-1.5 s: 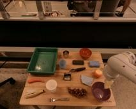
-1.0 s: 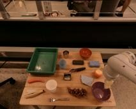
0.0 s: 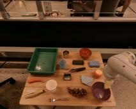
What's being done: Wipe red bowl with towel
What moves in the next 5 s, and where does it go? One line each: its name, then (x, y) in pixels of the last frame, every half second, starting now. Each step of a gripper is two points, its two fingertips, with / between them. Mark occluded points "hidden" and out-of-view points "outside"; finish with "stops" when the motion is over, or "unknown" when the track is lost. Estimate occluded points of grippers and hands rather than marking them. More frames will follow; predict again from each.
robot's right gripper: (106, 86)/(101, 69) (106, 86)/(101, 69) (106, 86)/(101, 69) (101, 89)/(95, 72) (99, 90)/(93, 74) (97, 92)/(90, 75) (93, 93)/(86, 77) (86, 93)/(80, 78) (82, 86)/(76, 72) (84, 83)/(78, 69) (83, 83)/(78, 70)

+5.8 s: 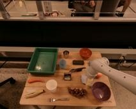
light blue towel: (87, 80) (87, 80) (88, 80) (88, 79) (88, 79) (89, 79) (89, 78) (90, 78) (92, 79) (94, 80) (95, 80)
robot's right gripper: (86, 84)/(82, 70) (86, 85)/(82, 71) (87, 84)/(83, 71) (88, 84)/(84, 72) (86, 83)/(83, 74) (85, 80)/(84, 76) (85, 78)/(85, 77) (87, 77)/(86, 75) (89, 75)/(89, 74) (91, 77)/(91, 75) (93, 79)/(92, 77)

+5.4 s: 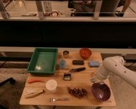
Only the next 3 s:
light blue towel: (97, 81) (100, 84) (103, 87) (101, 85) (97, 77) (93, 69) (89, 62)
robot's right gripper: (95, 80)/(94, 78) (97, 82)/(96, 80) (101, 86)/(99, 83) (99, 82)/(98, 81) (96, 77)/(95, 76) (93, 69)/(92, 68) (88, 62)/(88, 61)

